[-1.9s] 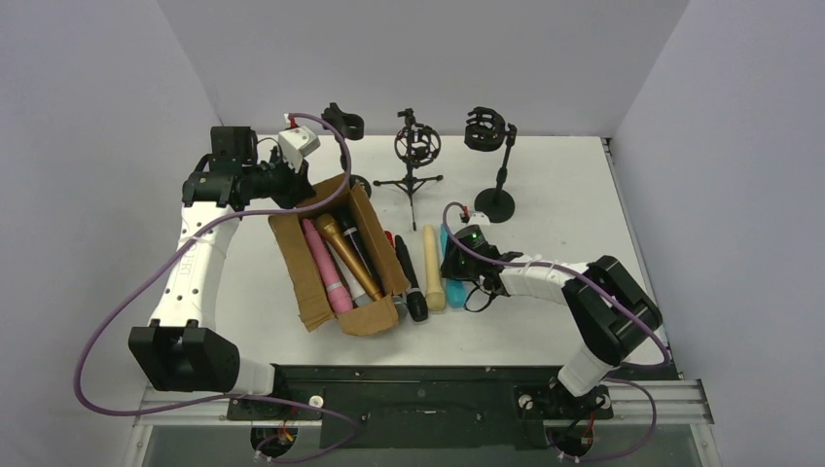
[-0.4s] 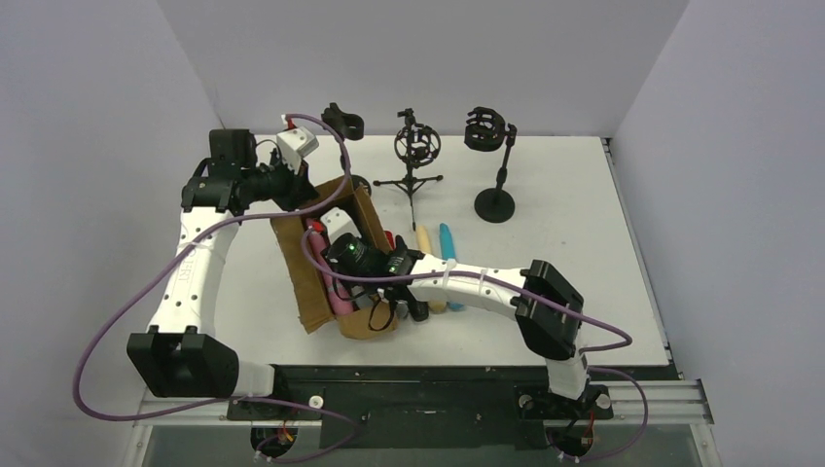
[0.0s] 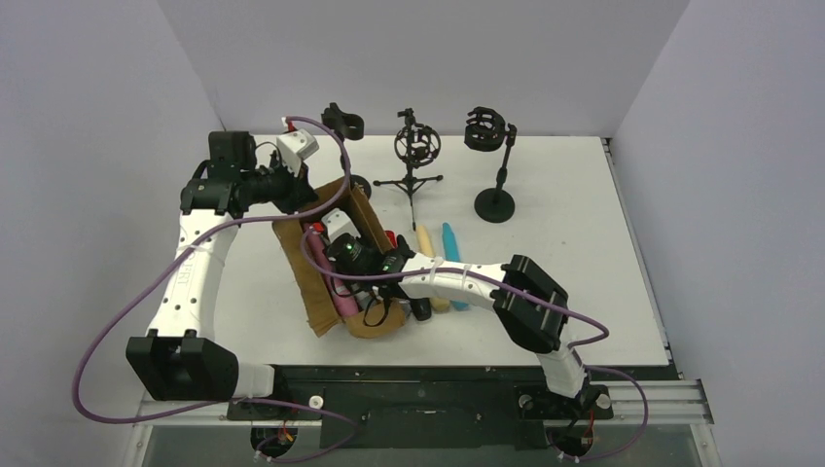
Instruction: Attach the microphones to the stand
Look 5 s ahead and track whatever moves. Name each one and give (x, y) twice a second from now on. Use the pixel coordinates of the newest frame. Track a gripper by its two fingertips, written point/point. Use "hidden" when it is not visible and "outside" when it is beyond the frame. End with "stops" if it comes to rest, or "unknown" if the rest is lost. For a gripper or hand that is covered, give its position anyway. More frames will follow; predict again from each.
gold microphone: hidden hidden (396, 235) (475, 243) (476, 266) (471, 272) stops
pink microphone: (331, 271) (332, 271) (337, 272) (343, 270) (342, 269) (341, 267) (340, 266) (340, 266) (339, 267) (387, 263) (443, 259)
robot's right gripper: (345, 265)/(355, 257) (343, 266)/(352, 260) (375, 238)/(385, 233) (468, 244)/(478, 245) (465, 269)/(474, 270) (455, 264)/(477, 267) (386, 229)/(410, 222) (328, 279)/(348, 264) (330, 282)/(348, 269) (332, 280)/(342, 273) (383, 251)/(393, 246)

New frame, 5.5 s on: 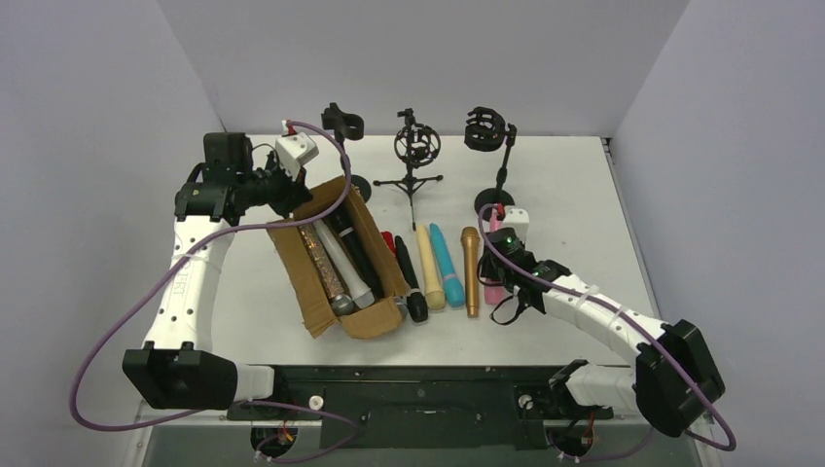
white microphone: (344, 264) (344, 264) (344, 264) (344, 264) (344, 264) (344, 264) (341, 262) (337, 255) (337, 248) (377, 232) (456, 230)
robot's right gripper: (484, 263)/(495, 264) (481, 275)/(493, 276) (454, 249)/(476, 249) (354, 254)/(370, 246) (334, 271)/(345, 264) (339, 270)/(349, 264) (334, 271)/(347, 263) (334, 271)/(345, 264) (336, 259)/(344, 255) (368, 255)/(376, 249) (466, 245)/(475, 244)

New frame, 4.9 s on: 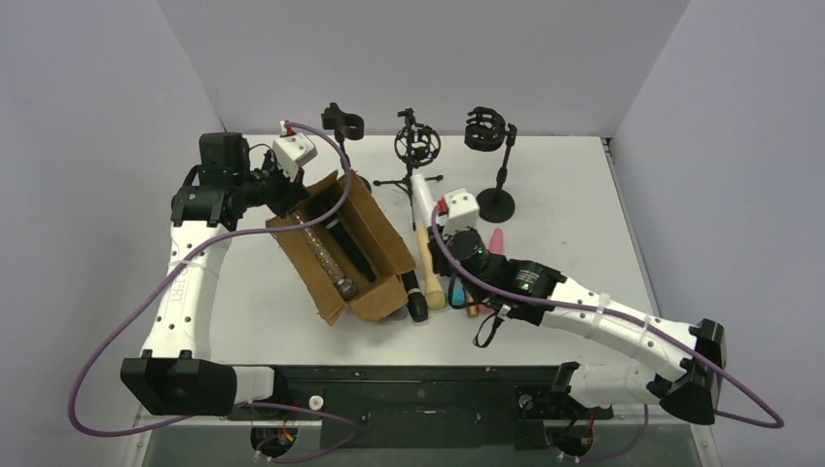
gold microphone: (468, 272) (468, 272) (466, 272) (456, 272) stops
pink microphone: (492, 271) (492, 271) (489, 271) (473, 270) stops
white microphone: (432, 222) (518, 251) (507, 267) (490, 270) stops
robot's right gripper: (431, 244)/(441, 241) (508, 258)/(517, 259) (499, 279)/(507, 280) (481, 279)/(489, 280) (475, 281)/(488, 282) (470, 263)/(490, 264) (348, 254)/(367, 243) (334, 267)/(347, 256) (325, 258)/(338, 249) stops

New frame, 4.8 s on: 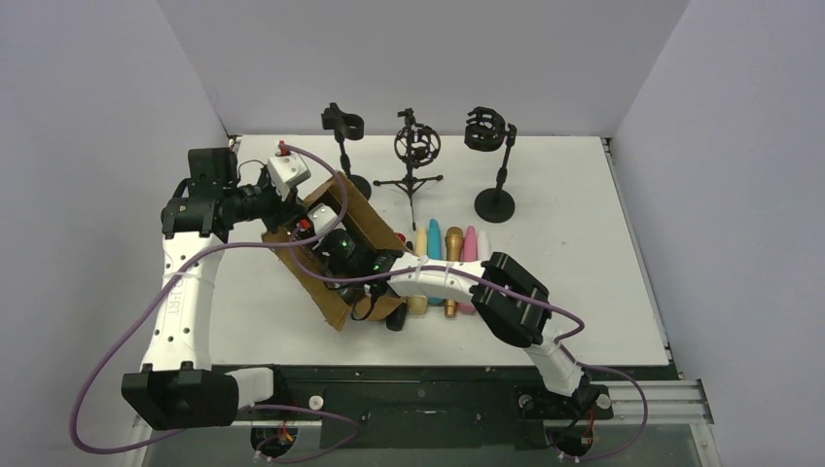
cardboard box: (338, 250) (339, 246) (339, 248) (338, 250) (336, 253) (334, 254) (336, 255) (338, 257) (339, 257) (336, 265) (321, 290)
pink microphone: (468, 270) (468, 270) (469, 270) (469, 270) (471, 270) (472, 270) (480, 270) (496, 270) (509, 270) stops
white microphone: (485, 271) (485, 271) (486, 271) (486, 271) (488, 271) (494, 271) (506, 271) (521, 270) stops
glittery silver microphone: (324, 261) (326, 257) (323, 258) (322, 259) (321, 259) (321, 259) (334, 255) (374, 248) (440, 247) (477, 260) (478, 269)
black microphone with white band: (343, 246) (344, 243) (341, 244) (340, 246) (340, 248) (339, 249) (340, 250) (343, 252) (344, 252) (342, 257) (335, 273)
robot's left gripper: (309, 210)/(309, 210) (305, 209)/(305, 209) (302, 207)/(302, 207) (304, 208)/(304, 208) (309, 214)/(309, 214) (313, 213)/(313, 213) (313, 213)/(313, 213) (310, 217)/(310, 217) (307, 217)/(307, 217) (310, 221)/(310, 221) (303, 236)/(303, 236)
robot's right gripper: (326, 253)/(334, 247) (326, 253)/(328, 251) (320, 244)/(320, 244) (320, 264)/(330, 256) (316, 261)/(326, 252) (316, 257)/(325, 250) (318, 257)/(327, 250) (348, 257)/(357, 248) (440, 246)/(451, 241) (466, 266)/(477, 265) (470, 270)/(481, 271)

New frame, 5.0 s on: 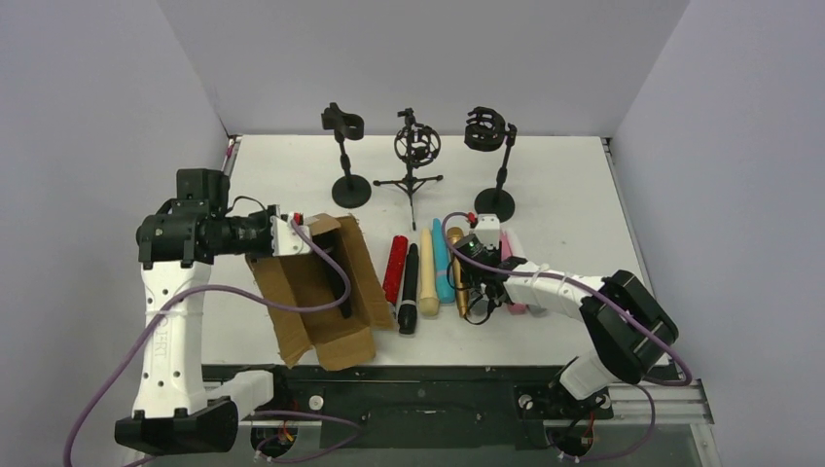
cardboard box: (320, 292) (318, 292) (321, 283) (317, 285) (317, 281) (318, 275) (319, 273) (315, 267) (311, 259) (291, 243) (284, 237)
black microphone with white band: (334, 273) (333, 275) (330, 277) (326, 279) (322, 276) (322, 271) (324, 268) (323, 257) (321, 244) (347, 234) (458, 232)
robot's left gripper: (303, 238)/(303, 238) (301, 244)/(301, 244) (296, 232)/(296, 232) (285, 232)/(285, 232) (284, 222)/(284, 222) (283, 232)/(283, 232) (286, 239)/(286, 239) (289, 230)/(289, 230) (282, 217)/(282, 217) (263, 183)/(289, 216) (242, 187)/(277, 209)
robot's right gripper: (470, 270)/(481, 271) (465, 262)/(482, 264) (402, 235)/(424, 229) (318, 292)/(333, 275) (305, 299)/(319, 283) (305, 284)/(319, 269) (300, 286)/(311, 274) (300, 279)/(307, 272) (307, 264)/(314, 257) (333, 251)/(341, 245) (466, 221)/(476, 220)

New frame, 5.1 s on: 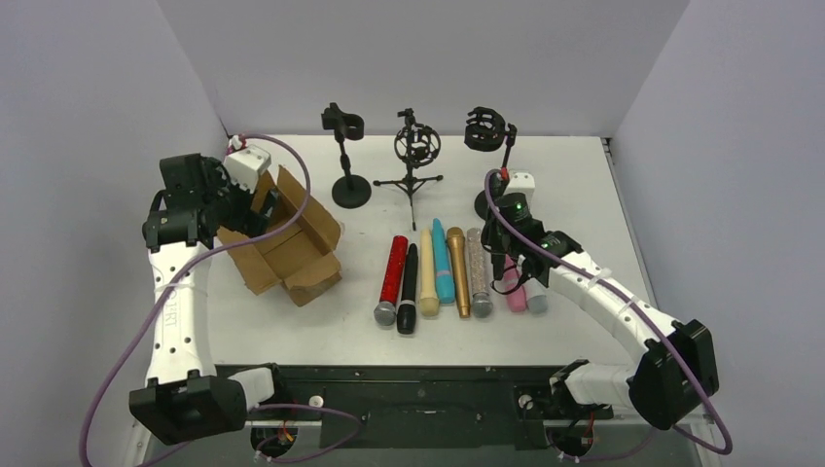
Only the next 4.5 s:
cardboard box: (284, 237) (284, 237) (284, 237) (284, 237) (284, 237) (281, 237) (275, 220) (253, 183) (253, 169) (253, 170)
black microphone with white band: (496, 232) (496, 251) (492, 257) (488, 262) (485, 268) stops
robot's left gripper: (234, 201)/(271, 220) (225, 242)/(259, 248) (236, 259)/(267, 262) (241, 246)/(245, 247) (213, 253)/(250, 250) (233, 271)/(261, 261) (242, 229)/(242, 229) (222, 171)/(222, 171) (214, 150)/(233, 152) (222, 149)/(256, 153)
robot's right gripper: (487, 230)/(497, 230) (492, 254)/(501, 254) (485, 264)/(495, 265) (481, 268)/(490, 268) (475, 269)/(489, 270) (468, 258)/(483, 259) (459, 241)/(473, 241) (455, 241)/(468, 240) (439, 233)/(454, 231) (371, 158)/(397, 148)

